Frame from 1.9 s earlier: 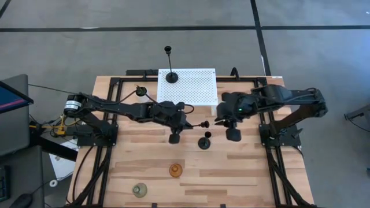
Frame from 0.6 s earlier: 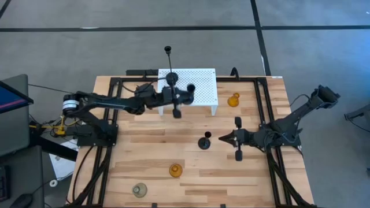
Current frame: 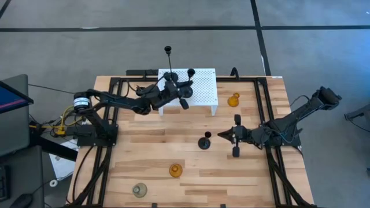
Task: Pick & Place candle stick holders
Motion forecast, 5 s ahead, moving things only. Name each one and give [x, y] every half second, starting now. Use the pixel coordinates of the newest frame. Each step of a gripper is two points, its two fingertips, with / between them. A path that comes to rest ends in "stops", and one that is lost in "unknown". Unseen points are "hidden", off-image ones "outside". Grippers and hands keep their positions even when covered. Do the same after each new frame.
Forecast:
medium black candlestick holder: [188, 84] [188, 84] [191, 88] [194, 95] [194, 99] [195, 99] [196, 96] [195, 87] [190, 78] [187, 70] [189, 66]
robot's left gripper: [192, 81]/[192, 81] [192, 82]/[192, 82] [195, 86]/[195, 86] [197, 93]/[197, 93] [199, 97]/[199, 98] [199, 98]/[199, 98] [197, 95]/[197, 97] [189, 95]/[190, 100] [176, 105]/[177, 108] [170, 107]/[170, 107] [170, 107]/[170, 107]
robot's right gripper: [217, 134]/[217, 134] [217, 134]/[217, 134] [217, 112]/[218, 111] [206, 106]/[208, 99] [193, 98]/[196, 91] [193, 94]/[193, 93] [194, 90]/[194, 90] [193, 82]/[193, 82] [188, 73]/[188, 73] [183, 65]/[183, 65] [186, 61]/[186, 61]

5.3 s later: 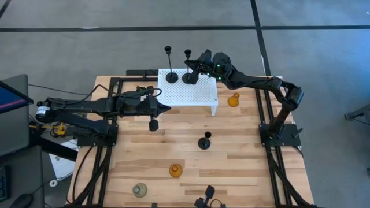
short black candlestick holder: [205, 140] [205, 140] [205, 140] [205, 140] [205, 140] [205, 140] [205, 140] [205, 140] [207, 140] [210, 128] [210, 106]
robot's right gripper: [185, 61]/[185, 61] [184, 63]/[187, 59] [193, 69]/[197, 62] [212, 95]/[213, 93] [219, 122]/[219, 122] [217, 136]/[217, 136] [210, 140]/[209, 136] [204, 143]/[203, 137] [201, 140]/[201, 139] [207, 127]/[207, 127] [206, 102]/[206, 102]

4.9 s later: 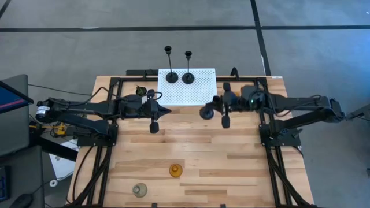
short black candlestick holder: [210, 108] [207, 92] [204, 77] [204, 70] stops
robot's right gripper: [206, 105]/[206, 105] [204, 90]/[204, 90] [200, 74]/[200, 74] [200, 66]/[200, 66] [201, 64]/[201, 64] [201, 63]/[201, 63] [201, 65]/[201, 65] [201, 65]/[201, 64] [200, 66]/[200, 65] [201, 65]/[203, 63] [202, 64]/[202, 64]

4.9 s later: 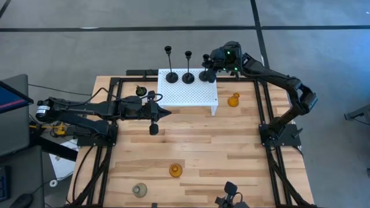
robot's right gripper: [202, 64]/[202, 64] [201, 66]/[201, 65] [202, 67]/[202, 66] [201, 67]/[202, 65] [206, 71]/[209, 66] [227, 90]/[228, 87] [235, 103]/[235, 103] [235, 118]/[235, 118] [233, 116]/[233, 116] stops

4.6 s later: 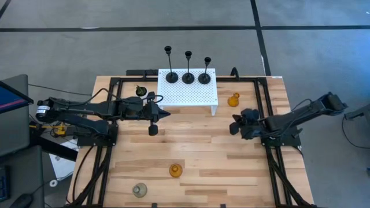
amber glass candle holder: [234, 100] [234, 100] [234, 100] [234, 100] [234, 100] [233, 100] [232, 99] [232, 98] [231, 96] [230, 94] [227, 92]
robot's right gripper: [232, 115]/[232, 115] [232, 114]/[232, 114] [229, 112]/[233, 110] [229, 104]/[240, 102] [227, 98]/[237, 96] [226, 98]/[236, 96] [226, 97]/[233, 96] [226, 97]/[232, 96] [227, 96]/[231, 96] [230, 95]/[233, 94] [226, 88]/[229, 86]

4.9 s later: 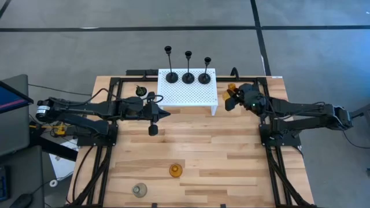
amber glass candle holder: [229, 92] [221, 92] [213, 92] [206, 91] stops
robot's left gripper: [170, 113]/[170, 114] [170, 113]/[170, 114] [170, 113]/[170, 114] [170, 113]/[170, 114] [171, 115]/[171, 115] [171, 115]/[171, 115] [171, 115]/[171, 115] [171, 115]/[171, 115] [170, 115]/[170, 115] [162, 138]/[162, 138] [154, 153]/[154, 153]
robot's right gripper: [227, 90]/[230, 88] [213, 89]/[216, 87] [204, 89]/[207, 87] [204, 88]/[207, 86] [201, 89]/[204, 87] [201, 89]/[204, 86] [201, 91]/[207, 86] [205, 90]/[211, 85] [214, 110]/[216, 105] [214, 123]/[214, 122] [211, 129]/[211, 129]

